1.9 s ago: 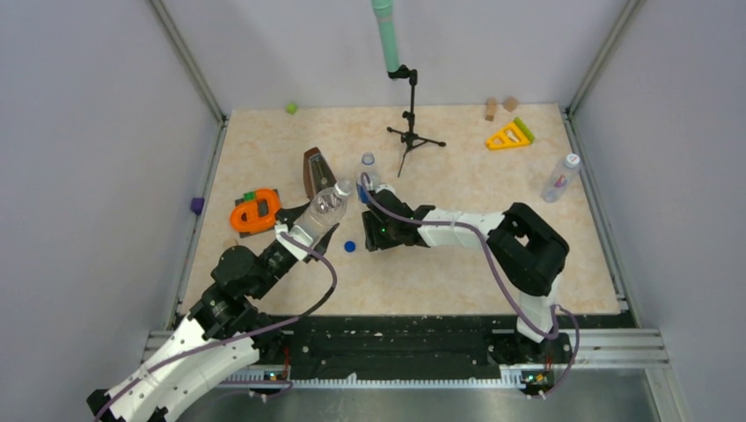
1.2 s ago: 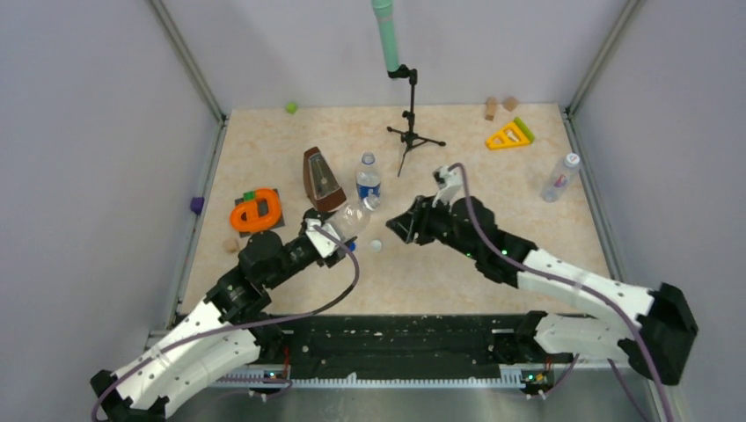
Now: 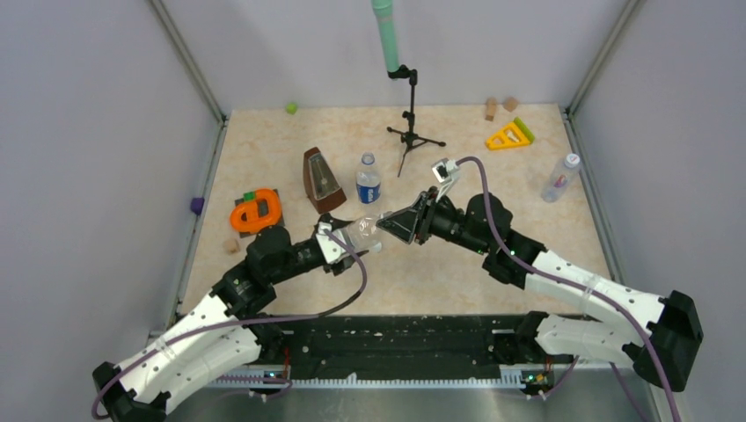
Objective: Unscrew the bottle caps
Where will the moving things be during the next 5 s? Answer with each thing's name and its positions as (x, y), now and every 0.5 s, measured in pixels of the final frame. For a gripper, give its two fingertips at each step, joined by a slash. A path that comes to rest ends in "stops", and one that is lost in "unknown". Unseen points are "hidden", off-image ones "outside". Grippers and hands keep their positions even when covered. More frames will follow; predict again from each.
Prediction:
clear unlabeled plastic bottle: (360, 234) (367, 229) (398, 202) (418, 187) (415, 184) (411, 184) stops
robot's left gripper: (356, 224)/(368, 249) (353, 217)/(370, 253) (335, 206)/(362, 235) (306, 201)/(342, 212) (294, 204)/(331, 213) stops
robot's right gripper: (379, 220)/(384, 217) (383, 219)/(389, 216) (417, 190)/(427, 187) (429, 173)/(440, 171) (414, 165)/(425, 162) (408, 167)/(418, 164) (404, 169)/(417, 165) (399, 171)/(418, 165) (399, 171)/(419, 165) (451, 147)/(476, 145) (543, 148)/(568, 156)

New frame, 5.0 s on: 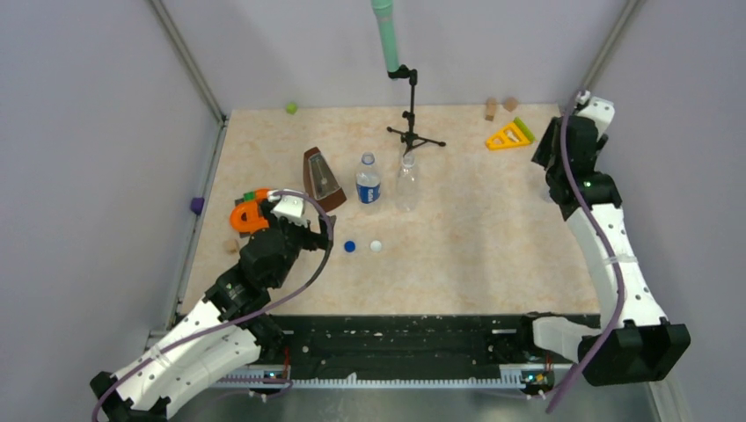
clear bottle with pale label and white cap: (561, 177) (561, 177) (561, 177) (561, 177) (561, 177) (561, 177) (561, 177) (562, 178) (534, 172) (491, 178) (451, 197)
robot's left gripper: (297, 206)/(334, 216) (298, 207)/(334, 216) (299, 210)/(335, 219) (298, 210)/(334, 219) (299, 210)/(335, 219) (300, 210)/(336, 219) (300, 210)/(336, 219) (300, 210)/(336, 219) (306, 206)/(342, 217) (345, 205)/(372, 228) (362, 197)/(386, 225)
robot's right gripper: (549, 148)/(573, 157) (568, 152)/(589, 161) (562, 157)/(580, 164) (563, 158)/(579, 164) (567, 161)/(574, 164) (565, 161)/(575, 164) (566, 161)/(579, 165) (569, 162)/(578, 164) (550, 157)/(558, 160) (516, 165)/(523, 167) (481, 189)/(486, 188)

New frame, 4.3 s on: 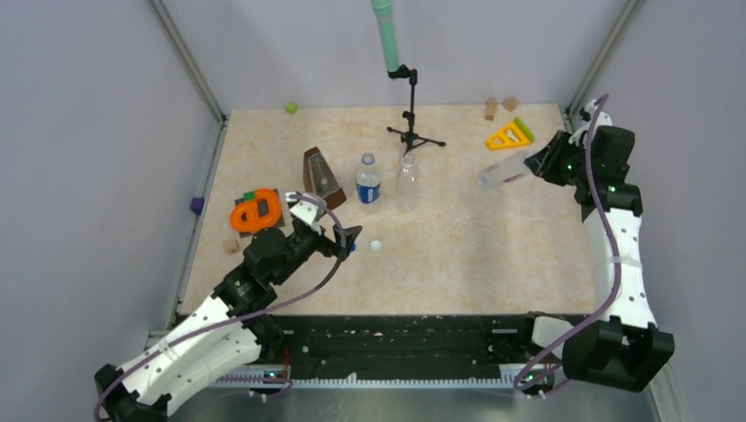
clear bottle with pale label and white cap: (508, 170) (457, 193) (438, 204) (419, 214) (400, 225) (398, 226) (390, 229) (379, 233) (373, 233) stops
robot's left gripper: (331, 207)/(361, 226) (357, 202)/(382, 228) (378, 200)/(397, 232) (399, 219)/(406, 252) (394, 219)/(403, 247) (396, 214)/(405, 241) (398, 226)/(401, 236) (375, 231)/(378, 246) (371, 225)/(374, 240) stops
robot's right gripper: (529, 161)/(537, 164) (486, 182)/(492, 182) (452, 206)/(455, 204) (430, 212)/(432, 209) (429, 208)/(431, 205) (427, 212)/(428, 208) (426, 216)/(428, 211) (424, 220)/(429, 214) (414, 221)/(417, 220) (408, 223)/(411, 223) (406, 222)/(409, 223)

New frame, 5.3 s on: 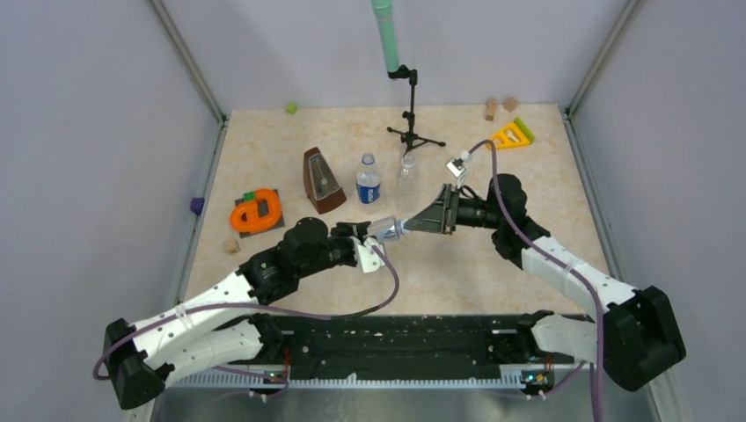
clear bottle with pale label and white cap: (373, 232) (371, 238) (375, 245) (378, 248) (372, 244) (368, 241) (366, 239) (367, 240) (373, 248) (373, 244) (366, 234)
robot's left gripper: (371, 225)/(374, 239) (371, 233)/(374, 248) (379, 245)/(380, 261) (378, 245)/(379, 260) (373, 238)/(375, 253) (368, 233)/(371, 248) (365, 231)/(368, 246) (365, 233)/(368, 248) (374, 247)/(376, 262) (374, 240)/(376, 255) (364, 230)/(368, 245)
robot's right gripper: (405, 225)/(406, 225) (403, 234)/(405, 232) (411, 247)/(412, 241) (409, 245)/(411, 238) (402, 239)/(406, 231) (396, 230)/(400, 228) (394, 231)/(398, 229) (396, 233)/(397, 232) (403, 247)/(404, 242) stops

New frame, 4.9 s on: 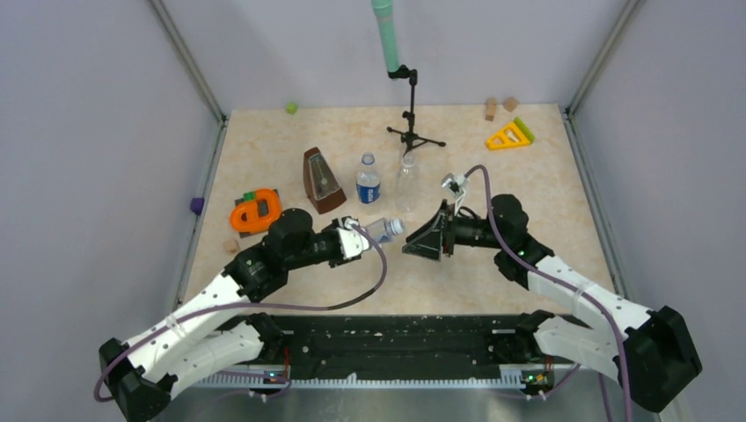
clear bottle with pale label and white cap: (366, 235) (363, 226) (360, 223) (363, 229) (367, 235) (369, 238) (371, 240) (372, 239) (372, 243) (372, 249) (379, 251)
robot's left gripper: (365, 231)/(369, 245) (358, 222)/(364, 236) (357, 216)/(363, 230) (356, 226)/(362, 239) (367, 222)/(372, 234) (366, 227)/(371, 239) (369, 230)/(374, 243) (372, 231)/(377, 243) (369, 232)/(374, 244) (370, 242)/(375, 256) (381, 247)/(384, 261)
robot's right gripper: (402, 247)/(405, 239) (409, 222)/(417, 217) (411, 176)/(422, 177) (419, 198)/(424, 201) (413, 219)/(419, 222) (408, 222)/(413, 224) (406, 227)/(410, 229) (404, 231)/(408, 233) (401, 230)/(403, 231) (399, 239)/(402, 237) (409, 244)/(411, 238)

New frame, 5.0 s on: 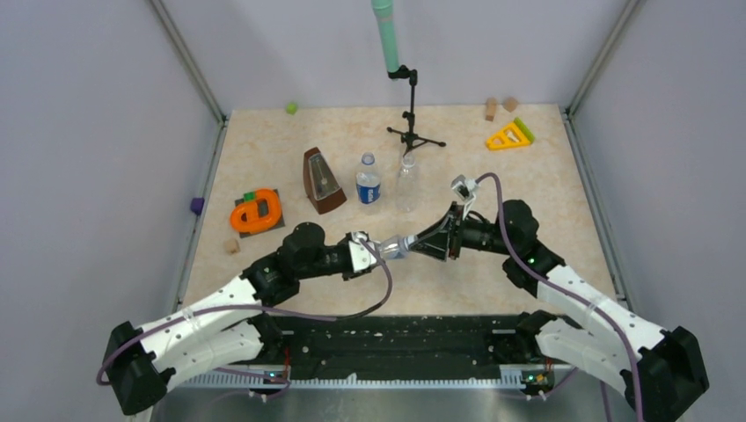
clear bottle with pale label and white cap: (380, 251) (378, 250) (369, 241) stops
robot's left gripper: (382, 247)/(385, 261) (381, 246)/(385, 259) (367, 233)/(372, 245) stops
robot's right gripper: (409, 244)/(412, 239) (409, 243)/(418, 235) (406, 220)/(414, 217) (401, 225)/(408, 223) (401, 225)/(409, 223) (401, 226)/(409, 224) (401, 226)/(408, 224) (399, 225)/(407, 223) (395, 224)/(401, 225) stops

